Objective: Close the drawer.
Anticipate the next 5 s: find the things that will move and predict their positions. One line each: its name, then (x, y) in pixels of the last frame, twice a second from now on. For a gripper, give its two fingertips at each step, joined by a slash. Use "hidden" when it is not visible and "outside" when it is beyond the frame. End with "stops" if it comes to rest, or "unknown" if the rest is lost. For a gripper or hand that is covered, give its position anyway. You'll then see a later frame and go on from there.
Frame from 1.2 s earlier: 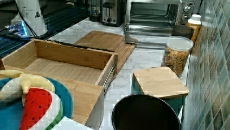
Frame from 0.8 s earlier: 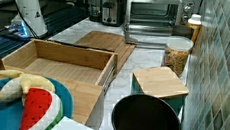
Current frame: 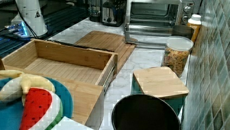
wooden drawer with black handle: (63, 65) (63, 65) (63, 65) (63, 65) (59, 68) (55, 72) (48, 80) (38, 93) (34, 97) (33, 100) (33, 100)
black robot gripper: outside outside outside (91, 46)/(93, 47) (85, 49)/(88, 50) (79, 53)/(81, 53) (71, 59)/(74, 60) (62, 69)/(65, 70) (58, 74)/(62, 75) (56, 77)/(60, 78) (57, 77)/(60, 78)

